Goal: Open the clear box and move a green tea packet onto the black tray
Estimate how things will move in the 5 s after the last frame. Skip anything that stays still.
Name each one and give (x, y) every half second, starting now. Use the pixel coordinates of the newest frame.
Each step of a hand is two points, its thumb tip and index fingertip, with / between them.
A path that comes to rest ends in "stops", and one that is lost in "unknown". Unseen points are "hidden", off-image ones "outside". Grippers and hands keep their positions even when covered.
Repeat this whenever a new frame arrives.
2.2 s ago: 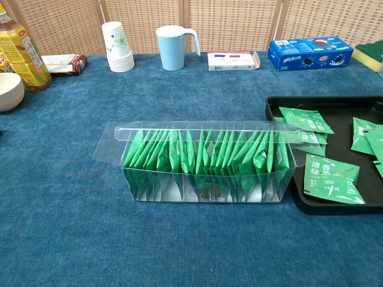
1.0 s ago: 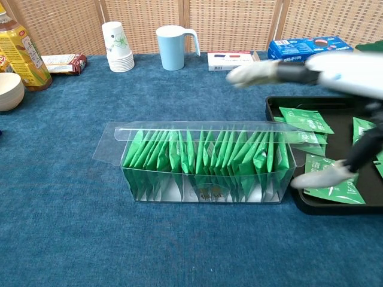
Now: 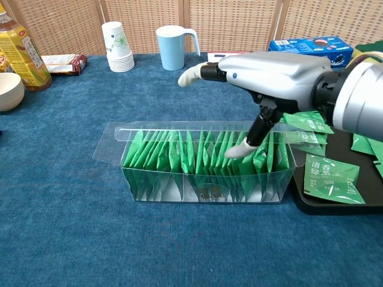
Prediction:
clear plastic box with hinged lid: (208, 162) (208, 155) (208, 150) (208, 148) stops
silver five-fingered robot hand: (226, 155)/(181, 84) (224, 112)/(197, 90) (224, 98)/(213, 102) (221, 87)/(217, 97) (228, 85)/(215, 77) (222, 96)/(192, 57) (215, 110)/(178, 70) (238, 139)/(196, 114) (248, 150)/(204, 130) (242, 157)/(200, 139) (235, 158)/(196, 142)

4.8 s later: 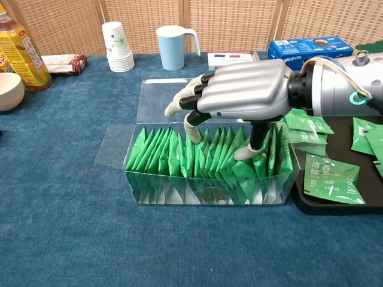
green tea packet: (205, 163) (203, 163) (203, 162) (208, 161) (212, 161) (214, 163) (208, 162) (201, 157) (194, 138) (235, 80) (286, 30)
green tea packet: (212, 163) (210, 162) (210, 161) (214, 161) (218, 160) (220, 163) (212, 161) (208, 158) (202, 141) (248, 78) (302, 29)
green tea packet: (224, 163) (222, 162) (221, 161) (226, 161) (228, 160) (229, 163) (220, 162) (217, 161) (214, 146) (252, 108) (249, 127)
silver five-fingered robot hand: (236, 157)/(198, 142) (233, 158)/(191, 141) (231, 155)/(186, 138) (240, 154)/(197, 144) (240, 154)/(204, 146) (239, 161)/(205, 151) (225, 161)/(202, 151) (223, 156)/(214, 144) (229, 131)/(228, 117) (278, 78)/(282, 62) (329, 32)/(342, 12)

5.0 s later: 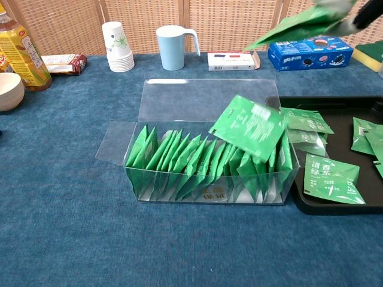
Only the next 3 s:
green tea packet: (286, 30) (328, 29) (360, 57) (365, 107) (360, 151) stops
green tea packet: (302, 29) (345, 27) (372, 60) (359, 97) (328, 118) stops
green tea packet: (249, 127) (246, 135) stops
silver five-fingered robot hand: (329, 32)/(342, 12) (353, 20)/(368, 1) outside outside outside outside outside

